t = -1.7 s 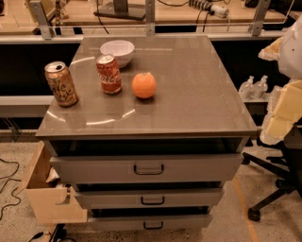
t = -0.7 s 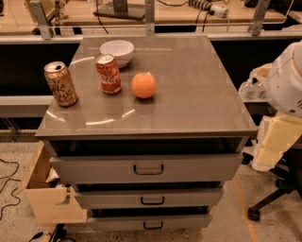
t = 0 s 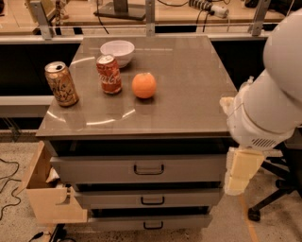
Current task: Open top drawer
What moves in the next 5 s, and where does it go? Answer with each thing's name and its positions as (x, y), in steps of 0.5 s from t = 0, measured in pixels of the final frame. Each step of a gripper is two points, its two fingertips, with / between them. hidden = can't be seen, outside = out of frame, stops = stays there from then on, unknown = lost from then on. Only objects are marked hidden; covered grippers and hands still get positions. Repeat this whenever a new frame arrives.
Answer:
robot gripper: (222, 102)/(233, 192) (209, 115)/(228, 204) (204, 124)/(227, 212) (197, 130)/(221, 217) (179, 137)/(201, 219) (167, 149)/(185, 228) (159, 155)/(174, 232) (154, 157)/(165, 234) (149, 160)/(158, 236) (149, 160)/(155, 235) (153, 157)/(156, 231)

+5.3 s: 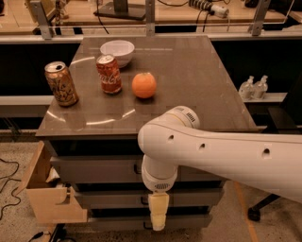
grey drawer with black handle: (148, 166) (148, 166) (148, 166) (148, 166) (148, 167) (148, 170) (148, 172) (148, 174) (148, 176) stops
robot gripper: (155, 156)/(159, 228) (154, 155)/(158, 227) (151, 155)/(157, 227) (148, 157)/(153, 223) (148, 165)/(150, 212) (148, 178)/(148, 201) (147, 186)/(147, 195) (148, 191)/(148, 200) (149, 196)/(149, 205) (149, 200)/(150, 209) (151, 200)/(151, 209)

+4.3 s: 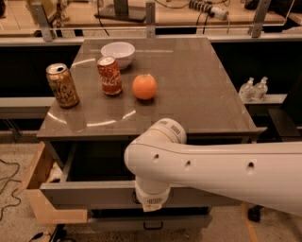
grey drawer with black handle: (148, 177) (148, 177) (148, 177) (148, 178) (148, 178) (148, 178) (148, 178) (148, 178) (148, 179) (148, 181) (148, 184)
robot gripper: (149, 199)/(150, 208) (150, 200)/(151, 209) (151, 201)/(152, 210) (154, 199)/(155, 208) (159, 193)/(160, 202) (170, 179)/(172, 186) (182, 164)/(183, 170) (174, 173)/(175, 179) (169, 180)/(170, 185) (166, 185)/(167, 190) (166, 190)/(167, 195)

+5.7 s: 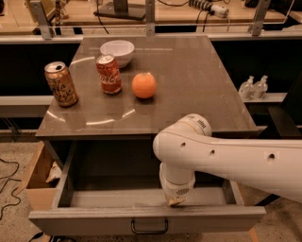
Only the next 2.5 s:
grey drawer with black handle: (148, 190) (148, 198) (148, 205) (148, 208) stops
robot gripper: (172, 200)/(173, 206) (180, 215)/(181, 220) (183, 225)/(184, 230) (184, 230)/(185, 236) (184, 229)/(186, 238) (184, 228)/(187, 240)

